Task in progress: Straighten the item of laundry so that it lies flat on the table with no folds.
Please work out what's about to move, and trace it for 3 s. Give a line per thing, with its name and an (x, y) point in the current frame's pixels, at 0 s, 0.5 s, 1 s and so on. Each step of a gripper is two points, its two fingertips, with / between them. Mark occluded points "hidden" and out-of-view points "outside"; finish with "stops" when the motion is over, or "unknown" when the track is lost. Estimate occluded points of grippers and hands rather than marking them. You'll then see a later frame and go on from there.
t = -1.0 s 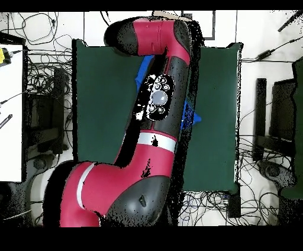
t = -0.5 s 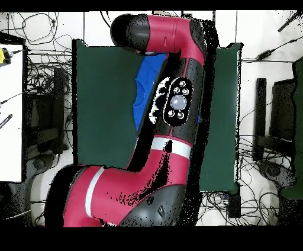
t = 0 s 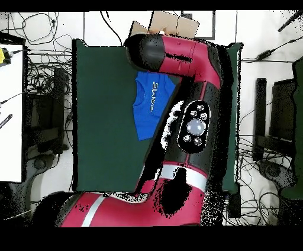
gripper: (166, 44)/(177, 45) (166, 54)/(177, 55) (164, 56)/(175, 56) (158, 61)/(168, 61) (157, 69)/(166, 69) (154, 75)/(163, 75) (154, 79)/(162, 79)

